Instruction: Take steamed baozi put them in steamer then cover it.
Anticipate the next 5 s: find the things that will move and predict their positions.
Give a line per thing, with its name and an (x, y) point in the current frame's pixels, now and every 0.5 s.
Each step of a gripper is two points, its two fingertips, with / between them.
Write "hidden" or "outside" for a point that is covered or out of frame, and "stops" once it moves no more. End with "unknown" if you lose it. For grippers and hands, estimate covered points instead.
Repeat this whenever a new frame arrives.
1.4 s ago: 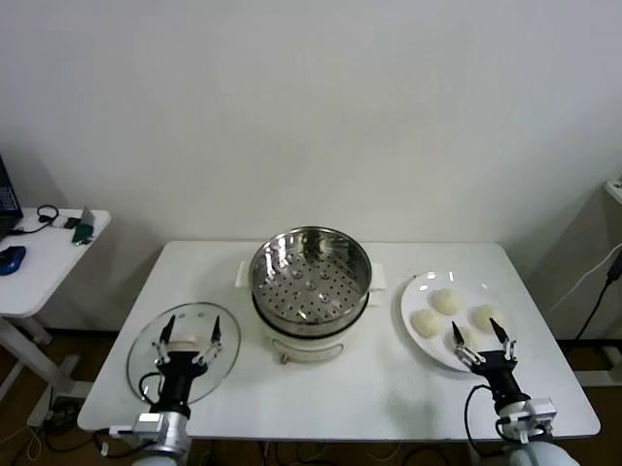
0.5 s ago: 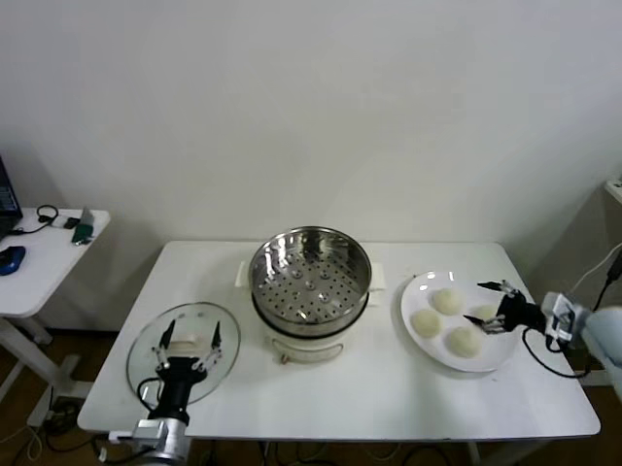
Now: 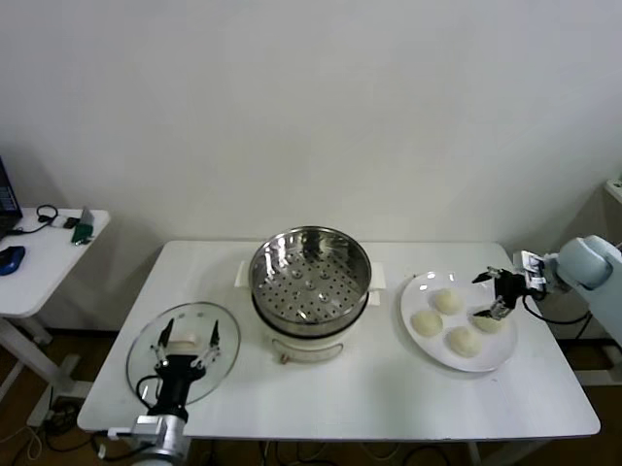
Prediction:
white baozi: (447, 301) (447, 301) (447, 301) (447, 301) (446, 300) (446, 299) (444, 276) (401, 233) (344, 234) (315, 249) (313, 262)
robot's right gripper: (473, 287)/(476, 319) (460, 284)/(467, 314) (450, 288)/(459, 316) (445, 291)/(454, 318) (446, 290)/(454, 315) (446, 289)/(454, 312) (432, 256)/(444, 279) (377, 212)/(400, 231) (317, 225)/(346, 235) (299, 255)/(328, 260) (301, 263)/(333, 268)

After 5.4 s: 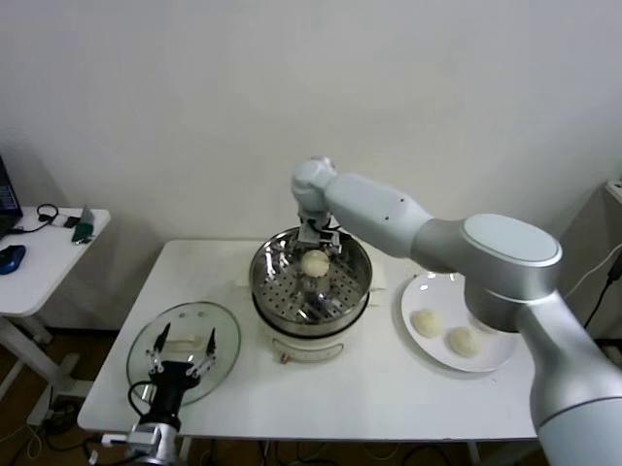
white baozi: (427, 322) (427, 322) (427, 322) (427, 322) (427, 322) (426, 321) (418, 314) (379, 285) (341, 256) (307, 251) (290, 277)
robot's left gripper: (169, 327)/(212, 331) (166, 326)/(210, 330) (166, 325)/(210, 330) (162, 329)/(206, 333) (159, 333)/(203, 337) (159, 334)/(203, 338) (159, 334)/(203, 338) (168, 328)/(213, 333) (173, 326)/(218, 332) (171, 326)/(216, 332) (168, 328)/(213, 334)
robot's right gripper: (304, 253)/(337, 260) (342, 219)/(372, 239) (417, 252)/(433, 283) (438, 293)/(448, 324) (431, 309)/(440, 339) (427, 314)/(434, 339) (427, 303)/(432, 327) (406, 239)/(409, 263) (345, 220)/(348, 246) (304, 248)/(307, 274) (293, 272)/(296, 297)

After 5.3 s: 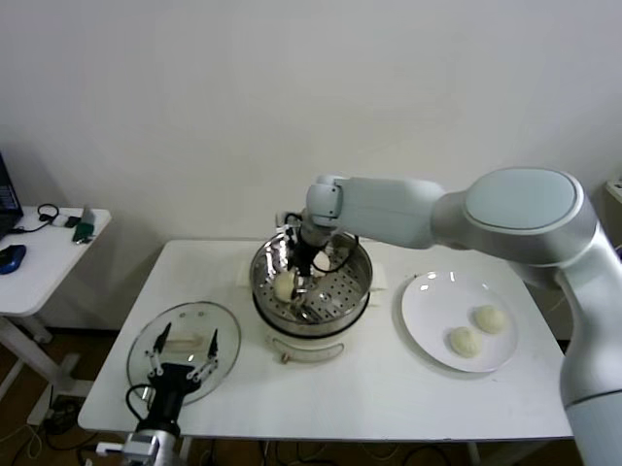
white baozi: (465, 341) (465, 341) (465, 341) (465, 341) (465, 341) (465, 341) (462, 336) (445, 302) (400, 260) (340, 257) (326, 298)
robot's left gripper: (170, 327)/(214, 333) (171, 326)/(215, 332) (176, 330)/(220, 337) (174, 336)/(219, 343) (171, 343)/(216, 349) (170, 342)/(215, 348) (172, 341)/(216, 347) (172, 339)/(216, 345) (175, 334)/(219, 340) (168, 336)/(213, 341) (164, 339)/(209, 344)
robot's right gripper: (291, 271)/(294, 301) (312, 256)/(318, 287) (394, 254)/(406, 288) (460, 298)/(473, 332) (469, 322)/(482, 356) (461, 328)/(474, 360) (461, 329)/(472, 356) (439, 289)/(456, 315) (381, 240)/(409, 260) (323, 264)/(357, 270) (312, 304)/(345, 301)

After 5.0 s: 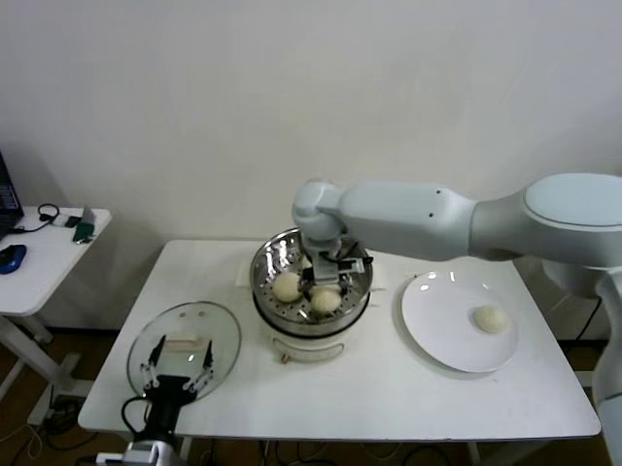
white baozi: (489, 318) (489, 318) (489, 318) (489, 318) (489, 318) (489, 318) (489, 318) (488, 317) (487, 316) (454, 276) (413, 227)
robot's left gripper: (164, 339)/(209, 344) (167, 338)/(211, 343) (168, 336)/(212, 341) (170, 333)/(215, 338) (165, 337)/(210, 342) (168, 340)/(213, 345) (169, 341)/(213, 346) (168, 341)/(213, 347) (169, 342)/(213, 348) (176, 340)/(220, 346) (186, 328)/(230, 336)
robot's right gripper: (312, 304)/(345, 301) (304, 316)/(340, 311) (314, 290)/(352, 289) (386, 240)/(416, 263) (465, 276)/(483, 307) (489, 301)/(503, 332) (487, 301)/(499, 332) (487, 307)/(499, 337) (485, 309)/(496, 334) (466, 274)/(472, 298) (410, 218)/(413, 244)

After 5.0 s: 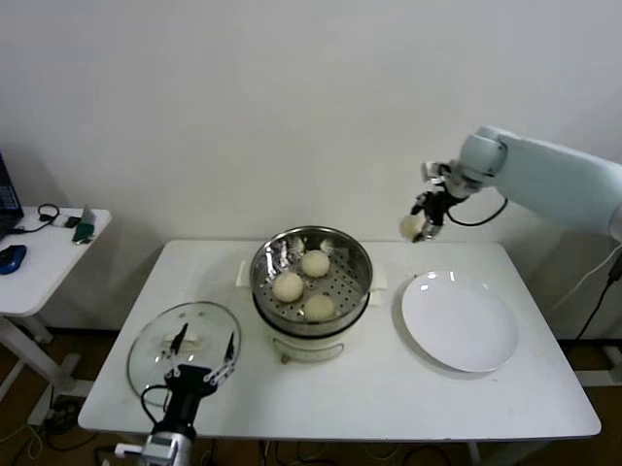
white baozi: (413, 227) (364, 240) (341, 268) (340, 276) (339, 280) stops
robot's left gripper: (186, 328)/(230, 336) (192, 328)/(236, 337) (187, 328)/(231, 337) (188, 327)/(231, 335) (187, 324)/(231, 333) (182, 323)/(226, 332) (177, 315)/(222, 325) (163, 313)/(205, 327) (169, 315)/(190, 340) (179, 322)/(187, 348) (179, 319)/(183, 344)
robot's right gripper: (410, 218)/(413, 244) (362, 230)/(365, 257) (342, 261)/(346, 287) (340, 270)/(345, 299) (340, 254)/(344, 285) (351, 217)/(347, 251) (389, 209)/(369, 237) (427, 219)/(397, 238) (469, 264)/(435, 275) (492, 291)/(456, 297) (496, 298)/(459, 303)

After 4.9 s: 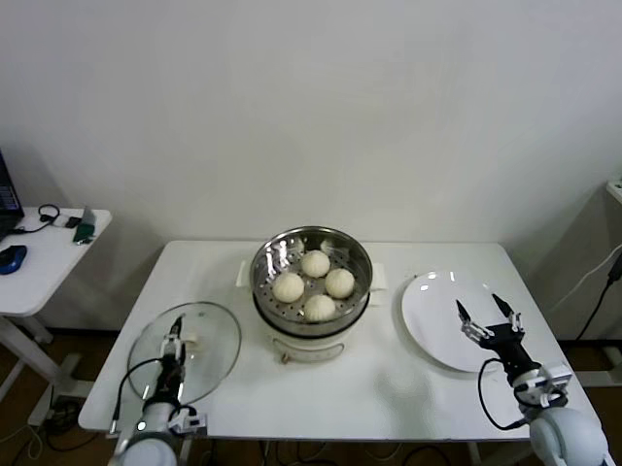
round glass lid: (184, 353) (184, 353) (185, 351) (183, 350) (177, 348) (154, 327) (164, 291) (216, 276) (277, 268) (304, 273) (312, 273)
robot's left gripper: (179, 321)/(184, 346) (180, 313)/(183, 338) (177, 310)/(181, 333) (181, 317)/(183, 325) (178, 318)/(178, 320) (153, 299)/(154, 301) (141, 256)/(143, 259) (214, 233)/(215, 235) (278, 233)/(278, 236) (299, 239)/(300, 241) (308, 239)/(308, 242)
robot's right gripper: (496, 297)/(459, 302) (495, 302)/(458, 307) (493, 307)/(457, 311) (491, 312)/(455, 316) (494, 312)/(457, 316) (495, 306)/(459, 311) (488, 299)/(452, 305) (494, 301)/(458, 307) (506, 309)/(470, 313) (513, 312)/(477, 316) (514, 314)/(477, 318)

